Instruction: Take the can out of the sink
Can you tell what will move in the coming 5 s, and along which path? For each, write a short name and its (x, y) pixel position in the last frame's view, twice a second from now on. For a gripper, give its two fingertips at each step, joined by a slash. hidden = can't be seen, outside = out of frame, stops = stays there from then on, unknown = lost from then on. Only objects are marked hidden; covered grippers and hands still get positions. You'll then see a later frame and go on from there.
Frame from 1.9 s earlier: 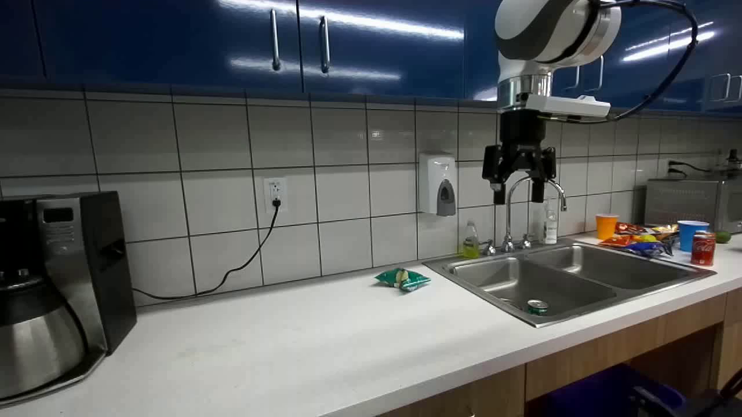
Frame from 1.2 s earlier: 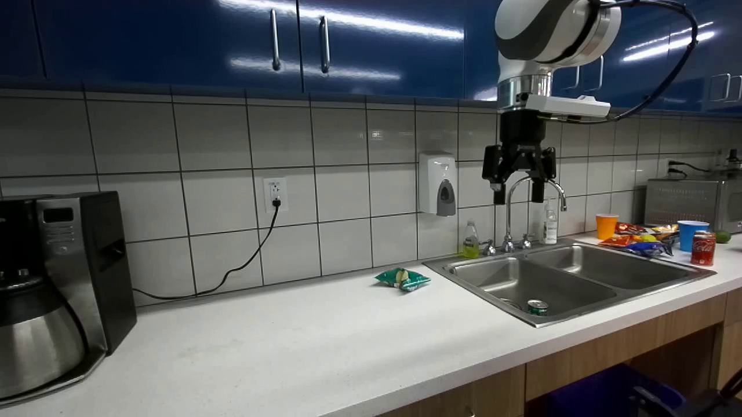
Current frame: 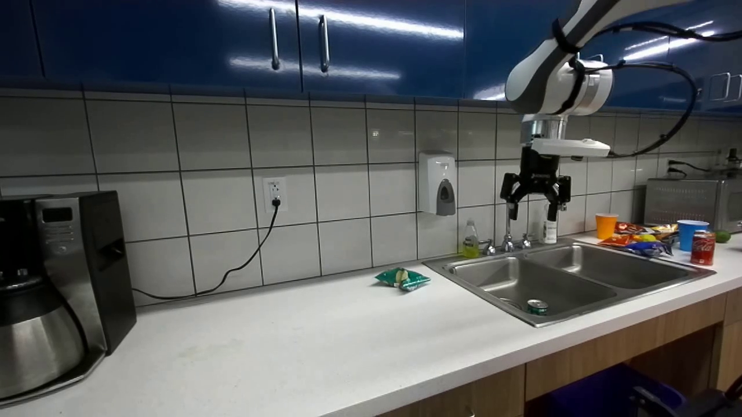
green soda can: (537, 316) (537, 316) (537, 316) (537, 316) (537, 316) (537, 316) (537, 316) (537, 316) (536, 315) (533, 312) (524, 297)
gripper: (550, 220)/(515, 220) (550, 239)/(517, 240) (547, 259)/(515, 260) (550, 275)/(519, 278) (560, 290)/(529, 292) (561, 301)/(530, 304) (555, 307)/(525, 310) (554, 312)/(524, 315) (550, 314)/(525, 316) (545, 314)/(525, 316) (533, 293)/(514, 295)

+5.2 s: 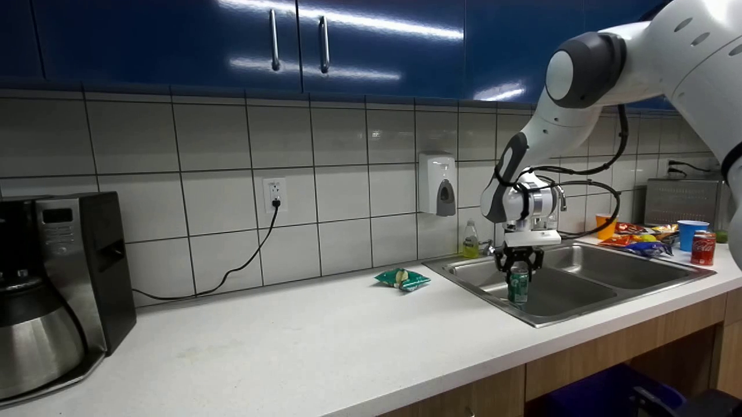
green soda can: (518, 286) (515, 268) (497, 269) (477, 281) (473, 292) (475, 298) (478, 303) stops
gripper: (528, 281)/(509, 283) (525, 262)/(506, 264) (508, 263)/(488, 266) (484, 275)/(466, 279) (482, 287)/(463, 291) (486, 293)/(467, 298) (488, 296)/(469, 302) (488, 297)/(469, 302) (493, 293)/(464, 300) (487, 277)/(459, 285) (488, 260)/(460, 266)

